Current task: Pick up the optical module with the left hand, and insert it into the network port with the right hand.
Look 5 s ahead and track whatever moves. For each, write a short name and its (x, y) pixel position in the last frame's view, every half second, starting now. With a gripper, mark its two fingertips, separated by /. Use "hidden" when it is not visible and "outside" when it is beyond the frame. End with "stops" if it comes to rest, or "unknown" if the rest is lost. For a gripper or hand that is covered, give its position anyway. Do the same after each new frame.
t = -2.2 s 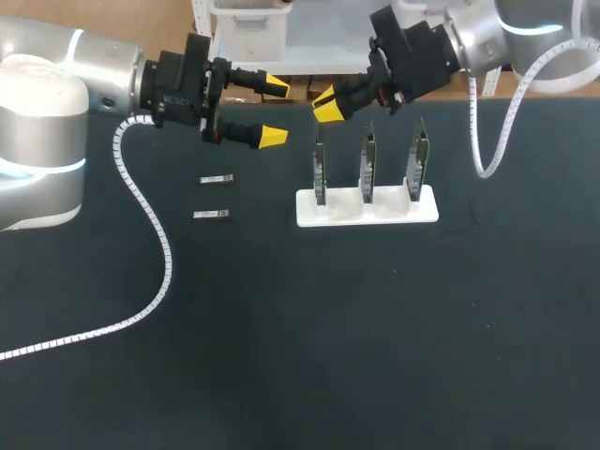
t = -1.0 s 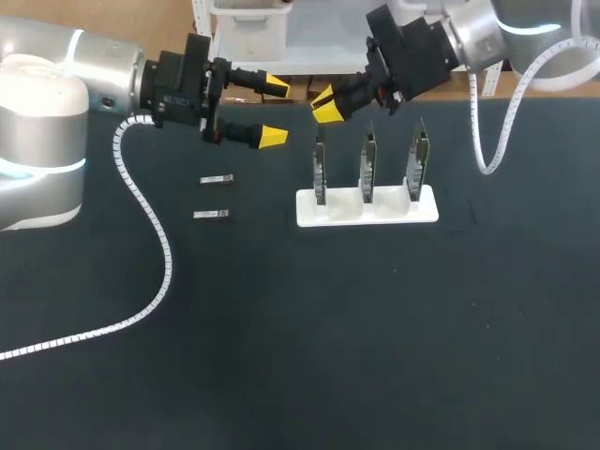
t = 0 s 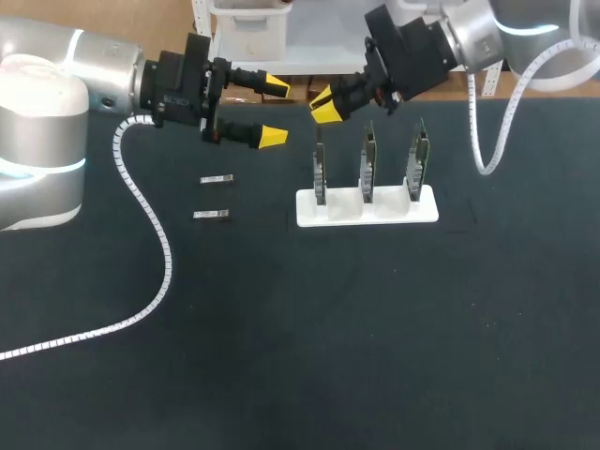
silver optical module: (318, 124) (318, 123) (318, 125) (319, 129) (319, 134) (319, 140) (319, 144) stops
robot's right gripper: (315, 115)/(314, 109) (315, 113)/(314, 107) (313, 114)/(313, 109) (315, 120)/(314, 115) (314, 123)/(313, 118) (314, 126)/(312, 106) (313, 123)/(312, 107) (312, 115)/(312, 114) (314, 128)/(314, 128) (314, 131)/(314, 131) (313, 122)/(313, 122)

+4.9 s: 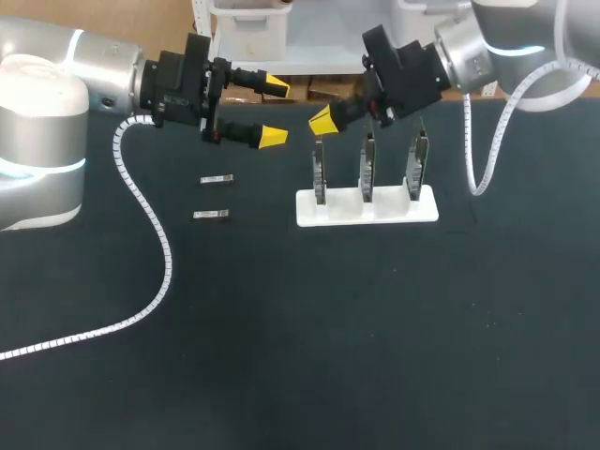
robot's left gripper: (287, 92)/(285, 134) (287, 92)/(285, 134) (287, 92)/(285, 134) (287, 92)/(285, 134) (287, 92)/(285, 134) (287, 92)/(285, 134) (287, 92)/(285, 134) (288, 91)/(286, 133) (250, 127)/(246, 165) (227, 180)/(220, 221) (210, 181)/(203, 216)
robot's right gripper: (313, 126)/(313, 126) (328, 108)/(328, 108) (361, 114)/(357, 93) (400, 118)/(389, 85) (422, 119)/(409, 86) (430, 130)/(415, 96) (413, 140)/(406, 103) stops

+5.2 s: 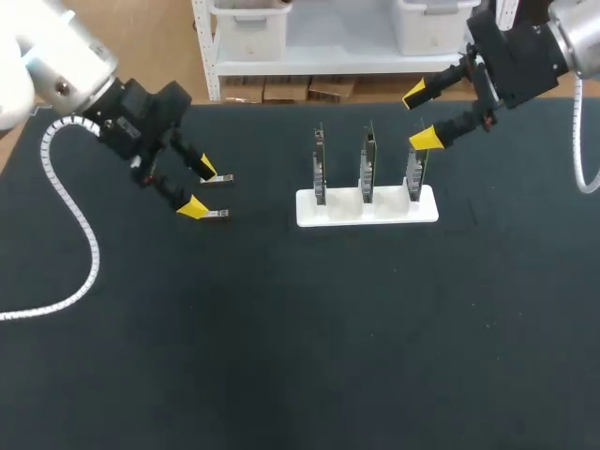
robot's left gripper: (212, 178)/(204, 212) (214, 161)/(207, 198) (196, 196)/(202, 232) (189, 211)/(187, 249) (199, 192)/(197, 230) (209, 201)/(208, 235) (203, 205)/(202, 238) (205, 196)/(204, 227) (201, 194)/(200, 225) (190, 191)/(192, 225) (198, 197)/(197, 233)

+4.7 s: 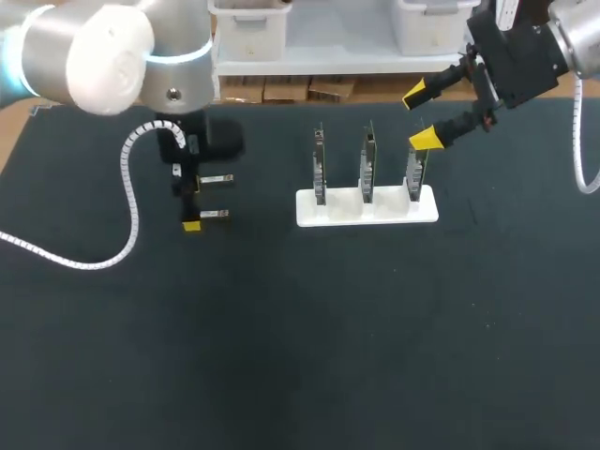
silver optical module: (211, 215) (211, 215) (211, 215) (211, 215) (211, 215) (211, 215) (218, 202) (227, 186) (225, 180) (216, 182) (217, 181)
robot's left gripper: (192, 192)/(192, 227) (194, 199)/(194, 235) (195, 198)/(195, 234) (194, 193)/(194, 228) (197, 194)/(197, 228) (200, 204)/(199, 222) (204, 212)/(204, 217) (218, 187)/(217, 193) (214, 188)/(212, 194) stops

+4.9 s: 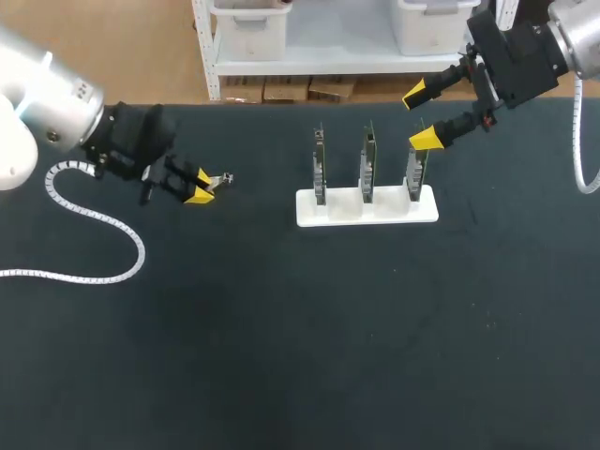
silver optical module: (216, 183) (223, 172) (273, 118) (299, 85) (309, 95) (311, 93) (322, 98) (348, 112) (374, 118) (376, 106) (376, 89)
robot's left gripper: (211, 191)/(210, 197) (217, 180)/(216, 187) (264, 126)/(264, 132) (296, 91)/(296, 99) (307, 98)/(306, 106) (309, 96)/(307, 105) (321, 99)/(320, 107) (346, 116)/(346, 124) (377, 130)/(378, 138) (375, 118)/(376, 125) (375, 96)/(376, 103)

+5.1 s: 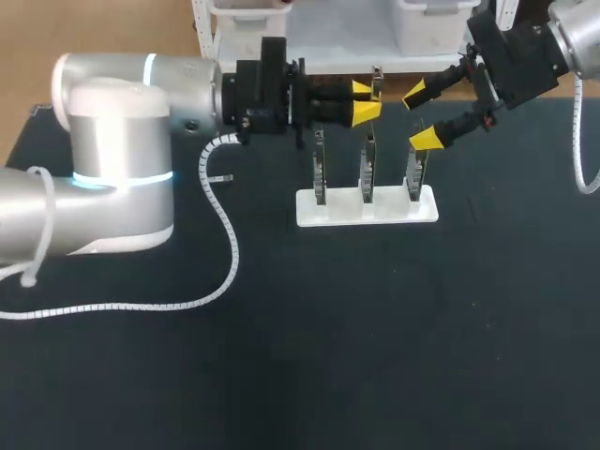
silver optical module: (376, 86) (398, 89) (392, 100) (388, 100) (383, 93) (383, 93) (382, 94) (378, 94) (378, 93) (381, 92) (383, 93)
robot's left gripper: (378, 99)/(379, 105) (399, 103)/(398, 110) (390, 120)/(391, 126) (389, 114)/(390, 120) (386, 105)/(387, 112) (384, 106)/(384, 112) (384, 106)/(384, 112) (377, 106)/(378, 112) (378, 103)/(379, 109) (381, 105)/(382, 112) (383, 105)/(384, 111)
robot's right gripper: (414, 142)/(407, 104) (414, 142)/(407, 104) (414, 142)/(407, 104) (414, 142)/(407, 104) (414, 142)/(407, 104) (414, 142)/(407, 104) (414, 142)/(407, 104) (414, 142)/(407, 104) (414, 142)/(407, 104) (414, 142)/(407, 104) (408, 126)/(401, 86)

